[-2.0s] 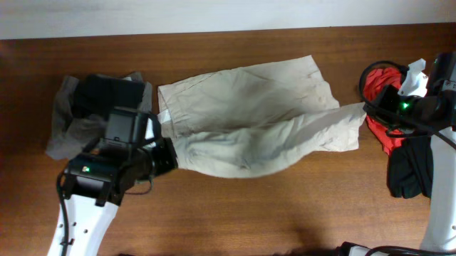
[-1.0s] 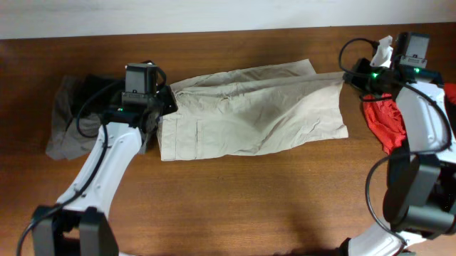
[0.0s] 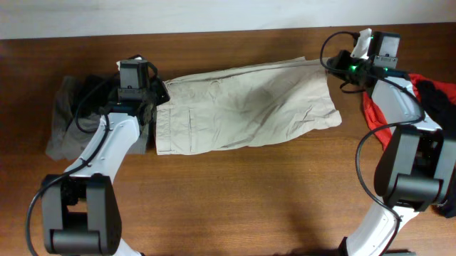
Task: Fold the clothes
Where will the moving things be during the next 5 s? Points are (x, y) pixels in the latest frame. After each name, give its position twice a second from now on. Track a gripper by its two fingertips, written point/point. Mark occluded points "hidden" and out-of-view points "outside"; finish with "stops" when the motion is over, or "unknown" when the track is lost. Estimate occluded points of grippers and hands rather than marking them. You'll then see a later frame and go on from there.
robot's left gripper: (154, 86)/(154, 86) (115, 82)/(145, 67) (184, 76)/(184, 76) (196, 101)/(196, 101) (182, 97)/(182, 97) (198, 70)/(202, 71) (201, 88)/(204, 88) (197, 120)/(199, 120) (196, 117)/(197, 118) (186, 70)/(210, 77) (161, 68)/(191, 73)
robot's right gripper: (329, 61)/(330, 62) (321, 63)/(334, 71) (309, 85)/(309, 86) (280, 108)/(280, 108) (315, 113)/(315, 113) (326, 107)/(326, 107) (289, 90)/(289, 90) (283, 77)/(283, 77) (301, 77)/(301, 77) (349, 77)/(369, 92) (329, 111)/(347, 123)

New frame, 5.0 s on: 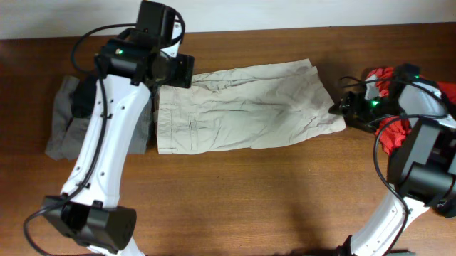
robot's left gripper: (161, 68)/(191, 73) (128, 85)/(162, 81) (128, 99)/(158, 90) (129, 98)/(159, 89) (129, 98)/(159, 88) (133, 98)/(163, 89) stops
robot's right gripper: (329, 111)/(347, 123) (315, 111)/(336, 120) (344, 80)/(375, 88) (320, 100)/(343, 109) (309, 100)/(325, 107) (306, 109)/(310, 110) (336, 97)/(337, 97) (300, 98)/(301, 97) (280, 109)/(286, 106) (253, 120)/(270, 113) (251, 119)/(269, 112)

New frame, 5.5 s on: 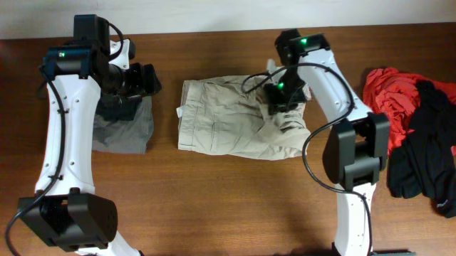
robot's right gripper: (266, 114)/(272, 114) (231, 132)/(246, 125) (300, 91)/(300, 91) (305, 101)/(305, 101) (272, 85)/(272, 85) (247, 83)/(247, 83) (290, 67)/(290, 67) (281, 121)/(281, 121) (267, 152)/(267, 152) (260, 109)/(287, 103) (293, 103)/(315, 110)

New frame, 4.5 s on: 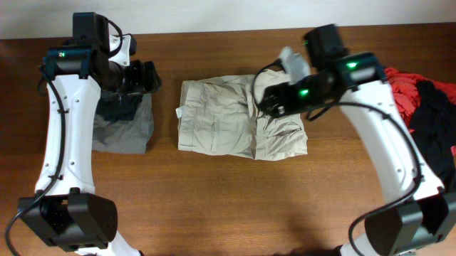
beige shorts: (243, 116) (243, 116) (243, 116) (227, 117) (267, 112) (279, 110) (250, 113) (260, 117) (269, 118) (260, 119) (260, 122)
robot's left gripper: (132, 88)/(163, 82) (132, 88)/(163, 82) (132, 88)/(163, 82) (132, 89)/(163, 83) (132, 88)/(163, 82) (132, 88)/(163, 82) (135, 88)/(164, 82) (188, 91)/(188, 91) (229, 117)/(229, 117) (236, 123)/(236, 123) (221, 119)/(221, 119)
robot's right gripper: (260, 109)/(287, 103) (293, 103)/(315, 110) (277, 111)/(291, 121) (269, 121)/(270, 121) (327, 106)/(327, 106) (291, 98)/(292, 98) (247, 105)/(248, 105) (299, 106)/(299, 106) (301, 103)/(301, 103) (271, 102)/(271, 102) (298, 110)/(298, 110)

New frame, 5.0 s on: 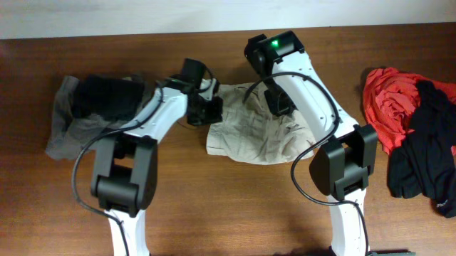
beige shorts: (260, 122) (279, 115) (275, 110) (269, 115) (269, 114) (265, 116) (259, 118) (258, 117) (258, 117) (253, 120) (249, 123)
robot's left gripper: (221, 119)/(221, 119) (182, 79)/(183, 79) (180, 76)/(180, 76) (180, 78)/(180, 78) (179, 79)/(180, 79) (179, 77)/(179, 77) (173, 64)/(175, 64) (167, 61)/(172, 61) stops
robot's right gripper: (298, 110)/(298, 110) (320, 99)/(320, 99) (293, 95)/(293, 95) (266, 116)/(268, 115) (260, 118)/(266, 112) (248, 120)/(256, 113) (231, 131)/(245, 119) (228, 113)/(246, 100) (300, 79)/(300, 79) (258, 127)/(258, 127) (236, 141)/(236, 141)

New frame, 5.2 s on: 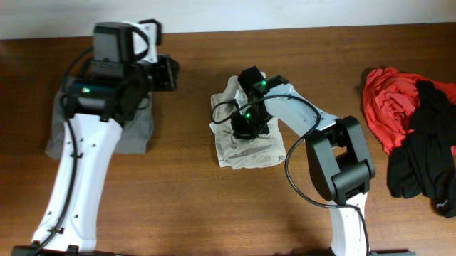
beige shorts: (247, 124) (243, 128) (240, 130) (241, 132) (245, 136) (251, 140) (252, 145) stops
robot's left gripper: (180, 67)/(185, 67) (221, 84)/(225, 86) (234, 90)/(237, 92) (231, 90)/(234, 92) (232, 103)/(234, 104) (220, 104)/(222, 104) (216, 108)/(218, 109) (220, 76)/(224, 77) (235, 108)/(239, 108) (235, 115)/(238, 115) (231, 110)/(234, 110)
robot's right gripper: (235, 141)/(235, 141) (229, 145)/(229, 145) (226, 146)/(227, 146) (228, 149)/(228, 149) (243, 151)/(243, 151) (261, 161)/(261, 161) (266, 179)/(266, 179) (266, 178)/(266, 178) (265, 176)/(265, 176) (265, 175)/(265, 175) (264, 146)/(264, 146)

